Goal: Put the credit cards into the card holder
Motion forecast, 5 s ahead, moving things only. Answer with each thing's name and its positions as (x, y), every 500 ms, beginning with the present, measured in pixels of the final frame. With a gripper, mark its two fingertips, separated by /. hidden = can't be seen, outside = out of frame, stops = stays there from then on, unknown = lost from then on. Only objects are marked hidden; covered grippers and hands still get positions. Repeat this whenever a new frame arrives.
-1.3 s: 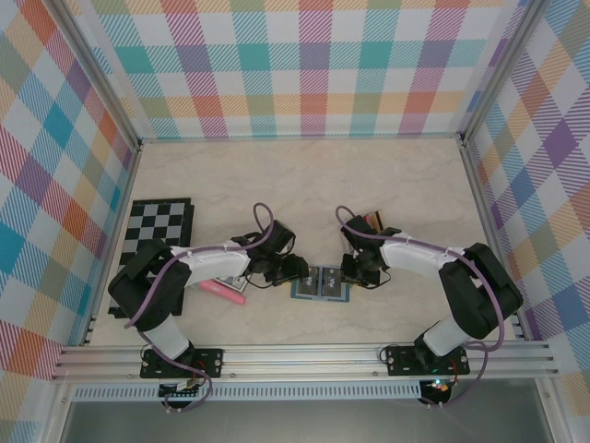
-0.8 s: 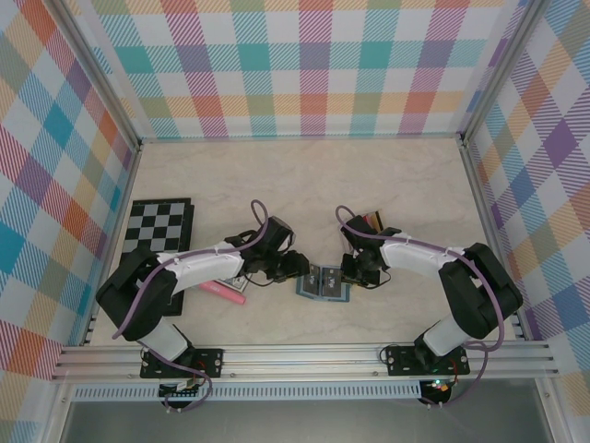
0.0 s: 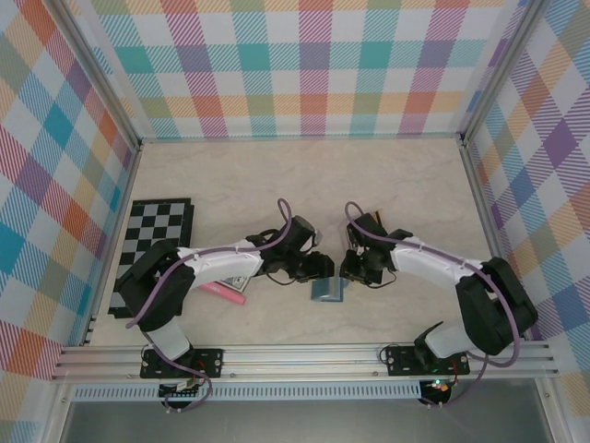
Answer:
robot's left gripper: (323, 277)/(333, 275) (323, 276)/(334, 274) (323, 277)/(334, 275) (323, 277)/(333, 275) (323, 277)/(333, 275) (323, 276)/(335, 274) (302, 267)/(312, 266) (306, 283)/(316, 282) (313, 284)/(322, 284) stops
robot's right gripper: (344, 275)/(352, 278) (349, 276)/(355, 278) (348, 278)/(353, 280) (350, 281)/(353, 282) (349, 283)/(353, 284) (351, 283)/(351, 284) (351, 284)/(352, 284) (350, 283)/(350, 283) (342, 279)/(342, 280) (332, 279)/(333, 280) (331, 280)/(332, 280)

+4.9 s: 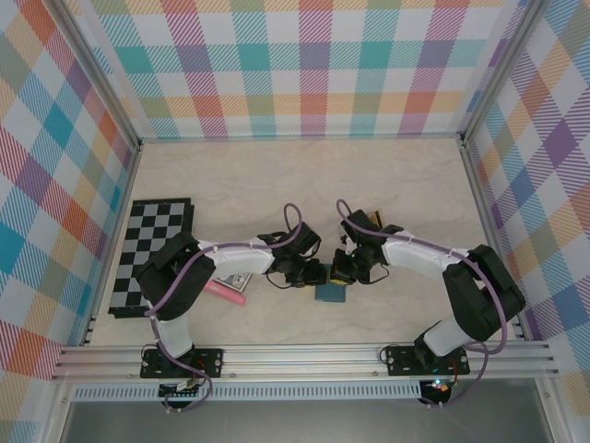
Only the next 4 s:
robot's left gripper: (316, 284)/(323, 283) (316, 284)/(323, 283) (310, 276)/(320, 276) (205, 231)/(240, 223) (159, 240)/(193, 228) (169, 228)/(200, 218) (181, 225)/(212, 219) (187, 221)/(218, 218) (181, 221)/(212, 216)
robot's right gripper: (332, 280)/(332, 280) (331, 281)/(331, 281) (329, 267)/(342, 272) (398, 246)/(432, 250) (397, 236)/(427, 239) (397, 216)/(427, 219) stops

